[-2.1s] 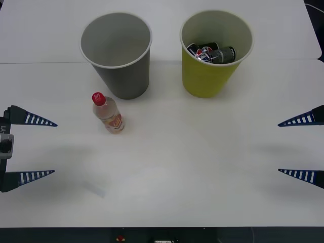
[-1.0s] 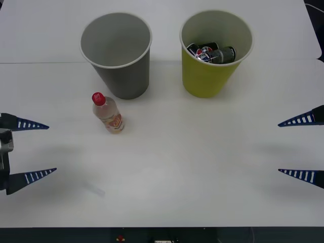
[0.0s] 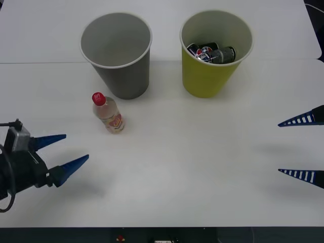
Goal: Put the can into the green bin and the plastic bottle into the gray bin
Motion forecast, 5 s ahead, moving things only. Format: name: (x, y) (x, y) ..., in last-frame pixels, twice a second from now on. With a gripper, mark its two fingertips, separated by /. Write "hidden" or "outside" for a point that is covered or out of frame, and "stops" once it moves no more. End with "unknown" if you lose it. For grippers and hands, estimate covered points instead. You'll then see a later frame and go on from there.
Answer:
plastic bottle with red cap: (109, 114) (109, 114) (109, 114) (109, 114) (109, 114) (109, 114) (106, 115) (100, 118) (94, 120) (85, 110) (74, 96)
robot's left gripper: (86, 158)/(65, 138) (95, 144)/(71, 131) (104, 137)/(77, 127) (113, 129)/(85, 121) (121, 122)/(94, 115) (127, 113)/(101, 107) (119, 110)/(109, 108) (117, 111)/(111, 110) (106, 120)/(100, 117) (93, 121)/(88, 118) (86, 103)/(80, 100)

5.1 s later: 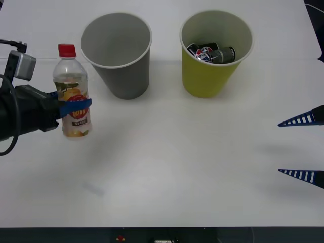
plastic bottle with red cap: (72, 94) (78, 59) (83, 23) (94, 20) (104, 22) (114, 59) (115, 68) (115, 66) (117, 62) (118, 58) (118, 58)
robot's left gripper: (85, 99)/(79, 97) (89, 68)/(83, 64) (91, 31)/(85, 27) (101, 18)/(94, 15) (111, 22)/(103, 17) (127, 26)/(100, 9) (116, 41)/(95, 21) (88, 81)/(72, 52) (53, 137)/(46, 99) (36, 171)/(35, 128) (34, 176)/(36, 133)

